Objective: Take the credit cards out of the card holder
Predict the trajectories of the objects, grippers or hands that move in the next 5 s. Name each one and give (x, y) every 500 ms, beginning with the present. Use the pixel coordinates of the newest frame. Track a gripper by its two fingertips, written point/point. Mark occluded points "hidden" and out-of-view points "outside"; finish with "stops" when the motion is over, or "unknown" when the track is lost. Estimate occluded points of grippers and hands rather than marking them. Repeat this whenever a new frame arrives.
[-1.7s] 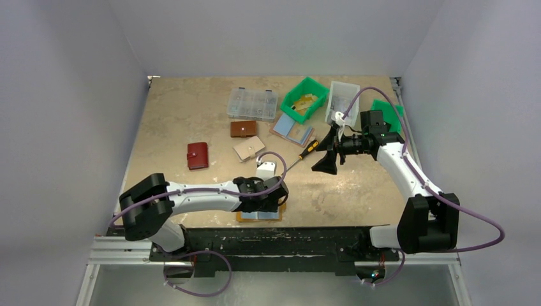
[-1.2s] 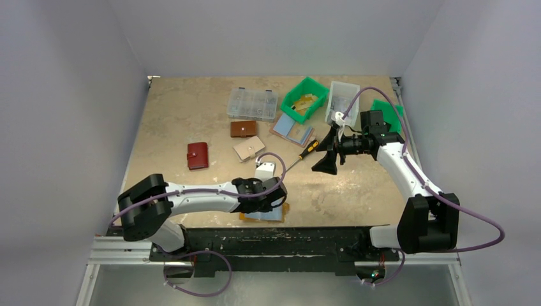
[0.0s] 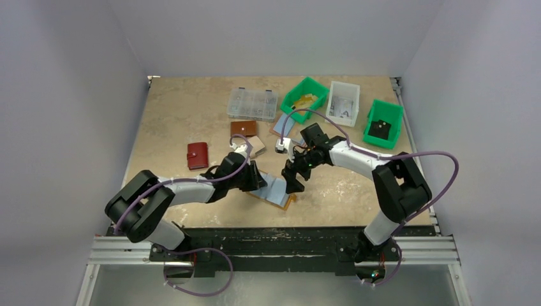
robot's left gripper: (263, 184)/(266, 184) (250, 173)/(260, 173) (259, 192)/(269, 195) (262, 190)/(276, 195) (264, 191)/(278, 197) (267, 190)/(281, 197) (267, 189)/(280, 195) (269, 190)/(282, 195) (275, 190)/(282, 193) (274, 192)/(277, 193) (270, 197)/(274, 196)
robot's right gripper: (286, 192)/(290, 174) (283, 185)/(286, 178) (282, 185)/(284, 180) (283, 184)/(284, 181) (283, 184)/(284, 182) (279, 189)/(280, 188) (281, 185)/(281, 184) (285, 182)/(286, 180) (286, 182)/(287, 179) (288, 183)/(289, 178) (284, 188)/(285, 183)

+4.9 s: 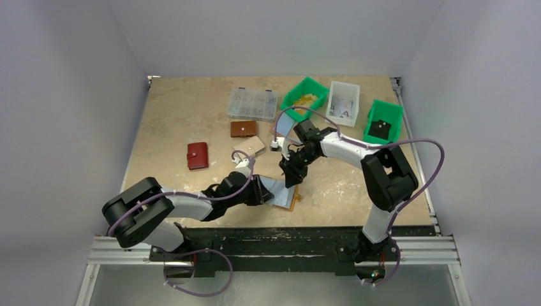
robot's left gripper: (270, 196)/(273, 196) (267, 196)/(274, 196) (255, 191)/(265, 191) (264, 199)/(274, 201) (273, 192)/(285, 195) (275, 193)/(287, 195) (276, 193)/(288, 195) (279, 193)/(285, 194) (273, 196)/(278, 195) stops
robot's right gripper: (285, 187)/(287, 182) (279, 191)/(280, 188) (273, 195)/(273, 192) (267, 190)/(267, 185) (270, 188)/(271, 181) (276, 179)/(277, 172) (278, 178)/(279, 170) (282, 175)/(284, 165) (288, 189)/(287, 177) (288, 189)/(288, 175) (285, 196)/(283, 181)

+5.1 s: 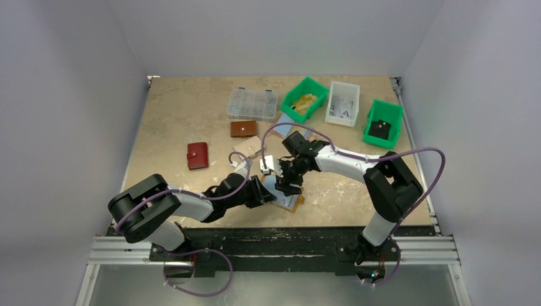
robot's left gripper: (273, 199)/(276, 198) (266, 196)/(273, 194) (260, 194)/(267, 193) (261, 196)/(268, 196) (268, 195)/(275, 197) (270, 198)/(278, 199) (270, 198)/(277, 198) (270, 199)/(277, 199) (268, 199)/(276, 198) (279, 194)/(289, 194) (279, 194)/(292, 194)
robot's right gripper: (285, 195)/(283, 180) (283, 186)/(283, 175) (275, 186)/(276, 181) (266, 193)/(267, 187) (268, 197)/(268, 188) (277, 185)/(277, 173) (286, 184)/(286, 174) (285, 190)/(284, 178) (277, 195)/(278, 180) (288, 177)/(290, 163) (290, 176)/(292, 162)

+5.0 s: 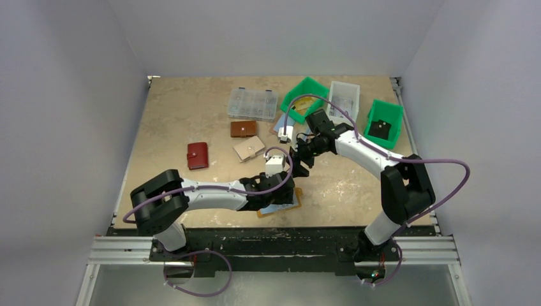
orange card holder with blue sleeves: (278, 199) (278, 199) (276, 199) (268, 199) (264, 198) (262, 195) (259, 189) (257, 182) (256, 179) (259, 182) (263, 187)
robot's left gripper: (278, 194)/(292, 194) (276, 195)/(290, 196) (276, 196)/(286, 196) (264, 197)/(273, 197) (258, 196)/(266, 195) (249, 195)/(257, 194) (243, 191)/(252, 189) (245, 183)/(251, 182) (242, 168)/(248, 167) (247, 164)/(250, 164) (251, 171)/(254, 171)
robot's right gripper: (290, 176)/(292, 162) (290, 176)/(292, 162) (291, 177)/(292, 163) (289, 182)/(289, 167) (279, 191)/(278, 179) (275, 194)/(275, 183) stops

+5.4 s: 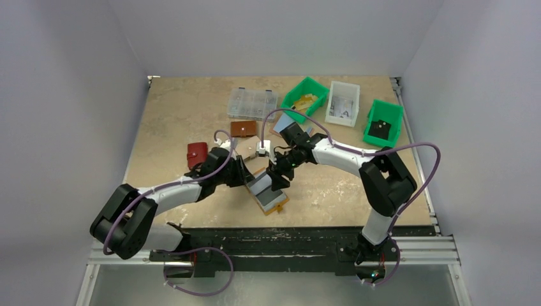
orange card holder with blue sleeves: (266, 191) (270, 194) (270, 194) (270, 195) (265, 187) (262, 179) (263, 177) (265, 178) stops
robot's left gripper: (251, 179)/(254, 178) (253, 189)/(257, 188) (255, 188)/(259, 187) (260, 187)/(260, 187) (254, 188)/(254, 188) (256, 178)/(256, 178) (257, 176)/(257, 176) (258, 177)/(258, 177) stops

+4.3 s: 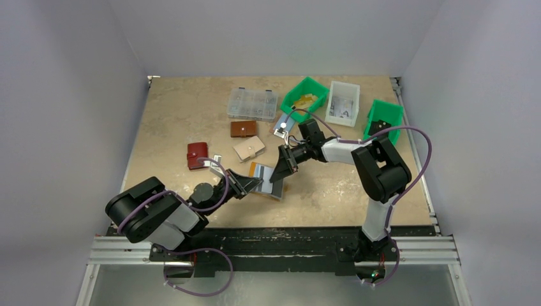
orange card holder with blue sleeves: (267, 181) (267, 180) (266, 180) (266, 181) (266, 182) (269, 188) stops
grey credit card with black stripe: (265, 180) (265, 180) (265, 180) (265, 181) (264, 182) (266, 188) (270, 191) (275, 186) (280, 171) hidden hidden
robot's left gripper: (262, 180)/(262, 180) (261, 180)/(261, 180) (259, 178)/(260, 177) (259, 179)/(259, 179) (258, 179)/(258, 179) (258, 185)/(258, 185) (255, 192)/(255, 192) (254, 191)/(254, 191) (254, 189)/(255, 187) (247, 178)/(252, 177) (231, 185)/(246, 181)
robot's right gripper: (270, 182)/(270, 181) (270, 181)/(270, 181) (271, 182)/(271, 182) (271, 183)/(271, 183) (271, 183)/(271, 183) (271, 188)/(271, 188) (275, 191)/(275, 191) (280, 188)/(280, 188) (285, 175)/(285, 175) (310, 127)/(310, 127) (339, 93)/(339, 93)

